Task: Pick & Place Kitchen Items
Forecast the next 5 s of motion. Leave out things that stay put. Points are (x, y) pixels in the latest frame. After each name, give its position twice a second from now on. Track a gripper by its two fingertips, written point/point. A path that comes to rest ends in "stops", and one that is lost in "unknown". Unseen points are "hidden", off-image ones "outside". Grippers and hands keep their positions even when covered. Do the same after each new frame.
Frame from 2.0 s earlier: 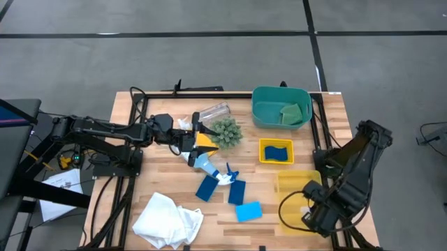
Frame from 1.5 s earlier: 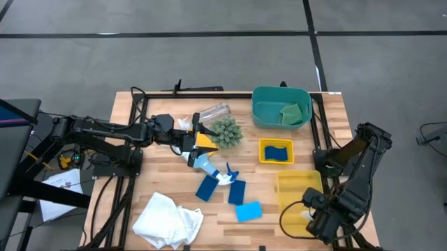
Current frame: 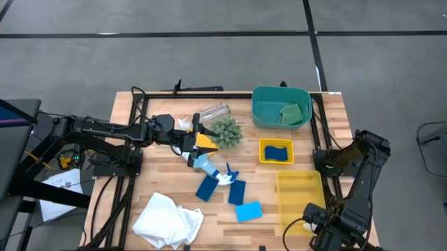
robot's right gripper: (324, 230)/(327, 225) (325, 229)/(328, 223) (325, 231)/(328, 225) (324, 230)/(327, 225) (325, 232)/(330, 224) (326, 229)/(334, 218) (322, 223)/(330, 212) (288, 200)/(294, 187) (272, 177)/(280, 164) (268, 165)/(277, 153) (269, 168)/(278, 156)

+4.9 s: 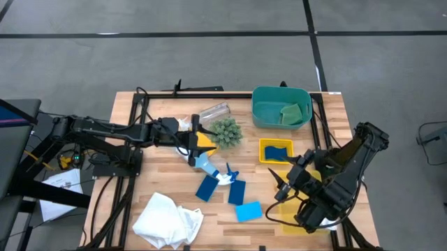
two-tone blue sponge: (249, 211) (249, 211) (249, 211) (249, 211) (249, 211) (249, 211) (249, 211) (249, 211) (248, 212) (250, 205) (256, 194)
robot's left gripper: (218, 136)/(217, 148) (213, 164)/(208, 175) (212, 158)/(209, 169) stops
robot's right gripper: (269, 167)/(278, 155) (270, 170)/(278, 157) (270, 170)/(278, 157) (270, 186)/(274, 173) (260, 203)/(260, 189) (260, 208)/(260, 195) (256, 206)/(255, 194) (257, 207)/(256, 199) (257, 204)/(257, 204) (256, 204)/(256, 204) (257, 193)/(257, 193)

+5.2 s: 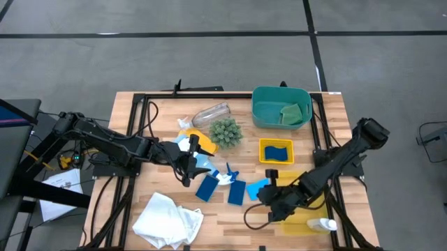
two-tone blue sponge: (258, 189) (258, 190) (257, 190) (256, 188) (250, 187) (242, 185) (239, 180) (237, 177) (235, 173) (233, 172) (231, 170)
robot's left gripper: (214, 156)/(211, 169) (214, 156)/(211, 169) (214, 156)/(211, 169) (214, 156)/(211, 169) (214, 156)/(211, 169) (218, 161)/(213, 175) (224, 154)/(219, 168) (232, 159)/(224, 174) (230, 162)/(222, 176) (229, 165)/(223, 174) (225, 165)/(225, 165)
robot's right gripper: (257, 195)/(257, 195) (258, 202)/(258, 194) (257, 201)/(256, 193) (259, 194)/(259, 193) (249, 193)/(249, 193) (244, 187)/(244, 187) (247, 191)/(247, 191) (241, 185)/(241, 185) (239, 179)/(239, 179) (238, 177)/(238, 177) (236, 176)/(236, 173)

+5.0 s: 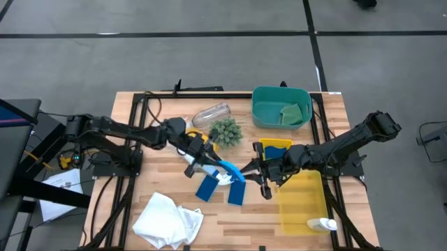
two-tone blue sponge: (231, 170) (223, 151) (228, 154) (232, 154) (234, 151) (236, 149) (237, 148) (234, 149) (231, 151) (238, 151) (253, 151)
robot's left gripper: (225, 165)/(225, 165) (215, 151)/(214, 152) (219, 153)/(219, 154) (225, 151)/(225, 152) (225, 153)/(225, 154) (231, 140)/(231, 140) (230, 147)/(230, 147) (223, 153)/(223, 154) (224, 152)/(224, 152) (225, 133)/(225, 138) (213, 113)/(216, 122)
robot's right gripper: (236, 176)/(236, 173) (239, 170)/(240, 163) (244, 174)/(244, 170) (247, 170)/(247, 168) (245, 169)/(245, 168) (250, 154)/(259, 143) (246, 159)/(252, 149) (236, 158)/(241, 149) (238, 154)/(239, 152) (244, 145)/(244, 145) (265, 142)/(265, 142)

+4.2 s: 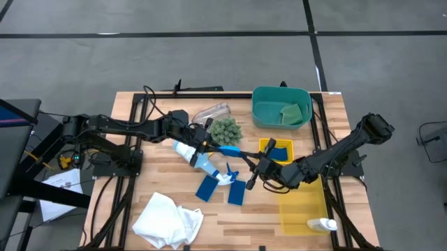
two-tone blue sponge: (230, 151) (244, 151) (259, 151) (273, 151) (274, 151) stops
robot's left gripper: (224, 151)/(224, 152) (218, 120)/(220, 127) (211, 110)/(214, 119) (211, 102)/(213, 109) stops
robot's right gripper: (238, 152)/(238, 151) (252, 141)/(252, 141) (274, 145)/(274, 145) (282, 147)/(282, 147) (284, 147)/(284, 147) (284, 148)/(284, 148) (283, 148)/(283, 148) (283, 148)/(283, 148) (282, 148)/(284, 148) (280, 147)/(286, 146) (277, 145)/(285, 143)

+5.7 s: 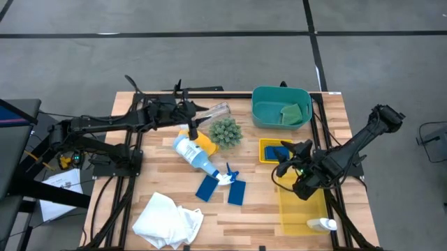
clear spray bottle: (207, 116) (207, 116) (207, 116) (207, 116) (207, 116) (207, 116) (207, 115) (206, 114) (205, 113) (198, 105) (187, 107)
robot's left gripper: (210, 110)/(211, 117) (209, 133)/(208, 140) (205, 131)/(206, 137) (206, 134)/(206, 140) (190, 116)/(193, 122) (188, 118)/(191, 128) (190, 120)/(193, 130) (190, 120)/(192, 128) (187, 116)/(188, 121) (180, 101)/(180, 106) (173, 98)/(170, 102)

